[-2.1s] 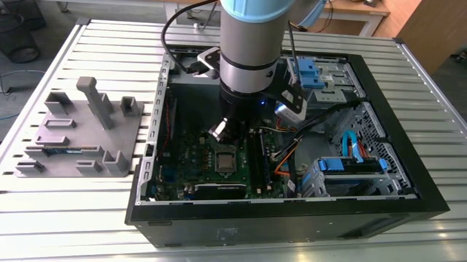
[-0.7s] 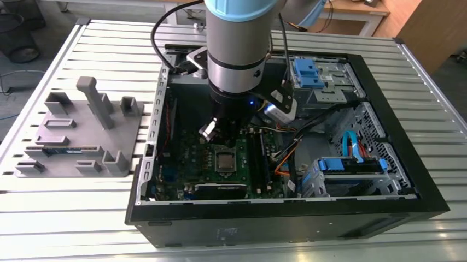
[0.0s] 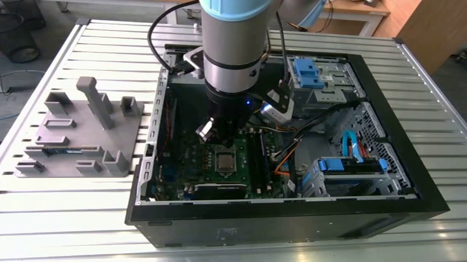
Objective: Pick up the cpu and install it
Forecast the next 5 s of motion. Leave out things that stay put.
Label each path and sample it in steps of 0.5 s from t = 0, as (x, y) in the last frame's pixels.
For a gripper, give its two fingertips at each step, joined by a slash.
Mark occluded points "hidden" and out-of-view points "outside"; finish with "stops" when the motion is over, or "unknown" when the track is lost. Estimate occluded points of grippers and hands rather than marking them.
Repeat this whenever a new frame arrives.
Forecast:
gripper: (230, 148)/(230, 148) (228, 148)/(228, 148) (226, 148)/(226, 148) (226, 148)/(226, 148) (226, 147)/(226, 147) (226, 144)/(226, 144) (226, 142)/(226, 142) (226, 142)/(226, 142) (226, 140)/(226, 140) stops

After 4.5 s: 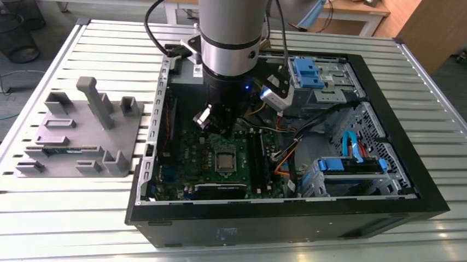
gripper: (229, 138)/(228, 139) (229, 138)/(229, 138) (229, 137)/(229, 137) (229, 135)/(229, 136) (229, 134)/(229, 134) (230, 132)/(230, 132) (234, 131)/(234, 131) (234, 130)/(234, 131) (234, 128)/(234, 128) (234, 125)/(234, 125) (235, 123)/(235, 123)

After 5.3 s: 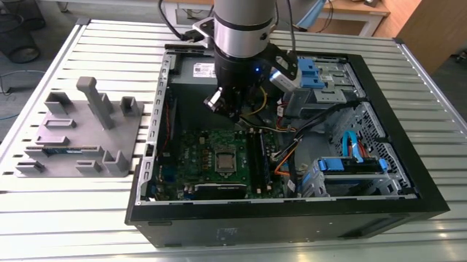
gripper: (236, 122)/(236, 123) (240, 122)/(240, 122) (244, 122)/(244, 122) (245, 124)/(245, 124) (245, 125)/(245, 125) (246, 125)/(245, 126) (246, 126)/(245, 126) (245, 127)/(245, 127) (245, 128)/(245, 128) (245, 129)/(245, 129) (246, 132)/(246, 132)

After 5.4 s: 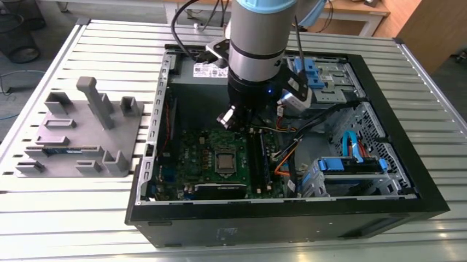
gripper: (246, 134)/(246, 135) (246, 137)/(246, 138) (247, 141)/(246, 141) (249, 143)/(248, 143) (250, 143)/(250, 143) (249, 143)/(249, 143) (247, 143)/(247, 143) (247, 143)/(247, 143) (245, 144)/(245, 144) stops

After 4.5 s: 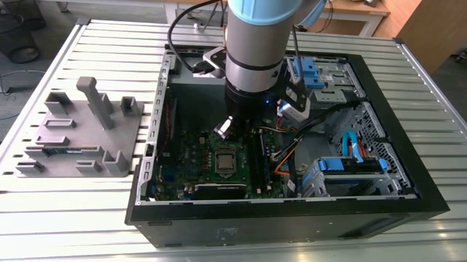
gripper: (244, 144)/(244, 145) (244, 146)/(244, 146) (244, 147)/(244, 147) (243, 148)/(243, 149) (242, 150)/(242, 150) (242, 150)/(242, 150) (242, 151)/(242, 151) stops

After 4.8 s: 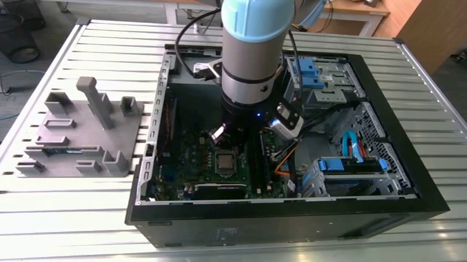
gripper: (242, 154)/(242, 154) (242, 156)/(242, 156) (242, 158)/(242, 158) (242, 159)/(242, 160) (243, 161)/(242, 161) (243, 163)/(243, 163) (244, 164)/(243, 165) (244, 166)/(244, 166) stops

